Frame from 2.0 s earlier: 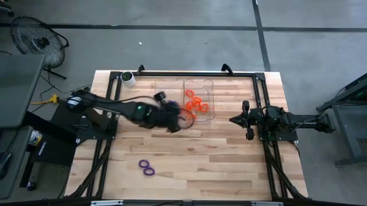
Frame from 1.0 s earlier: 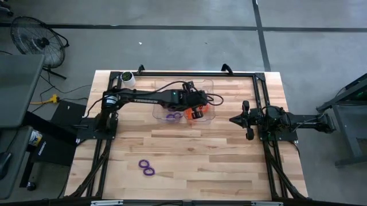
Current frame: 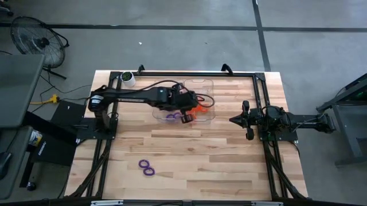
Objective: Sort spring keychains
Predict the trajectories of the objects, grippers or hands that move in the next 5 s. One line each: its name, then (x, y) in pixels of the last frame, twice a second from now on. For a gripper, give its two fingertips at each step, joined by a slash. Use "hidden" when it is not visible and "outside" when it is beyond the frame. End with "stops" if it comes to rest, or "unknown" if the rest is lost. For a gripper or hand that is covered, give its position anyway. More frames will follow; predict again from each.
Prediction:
robot's left gripper: (190, 101)/(190, 102) (171, 120)/(171, 121) (156, 143)/(156, 143) (141, 151)/(141, 151) (139, 158)/(140, 161) (139, 158)/(142, 162) (140, 157)/(143, 162) (140, 156)/(141, 157) (140, 151)/(140, 151) (145, 138)/(145, 138) (155, 107)/(155, 107)

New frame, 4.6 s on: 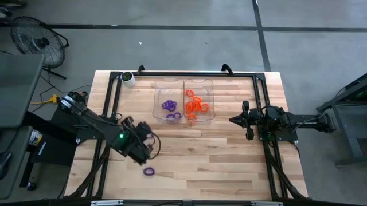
robot's left gripper: (146, 131)/(146, 131) (158, 104)/(158, 104) (163, 96)/(164, 96) (163, 95)/(166, 98) (163, 104)/(163, 105) (158, 125)/(158, 125) (146, 151)/(146, 151) (144, 165)/(144, 165) (146, 165)/(147, 170) (145, 165)/(147, 171) (146, 168)/(146, 168)

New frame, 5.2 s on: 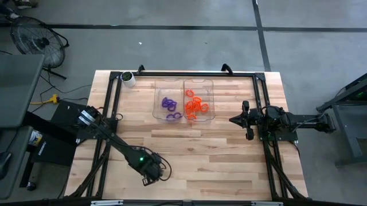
purple spring keychain: hidden hidden (169, 117) (169, 101) (170, 90) (170, 90) (171, 92) stops
robot's left gripper: (146, 167)/(147, 168) (154, 156)/(154, 156) (157, 119)/(157, 119) (165, 94)/(165, 94) (166, 88)/(166, 88) (166, 88)/(166, 89) (165, 87)/(168, 91) (171, 90)/(171, 91) (179, 108)/(179, 108) (159, 117)/(159, 117) (147, 130)/(147, 130)

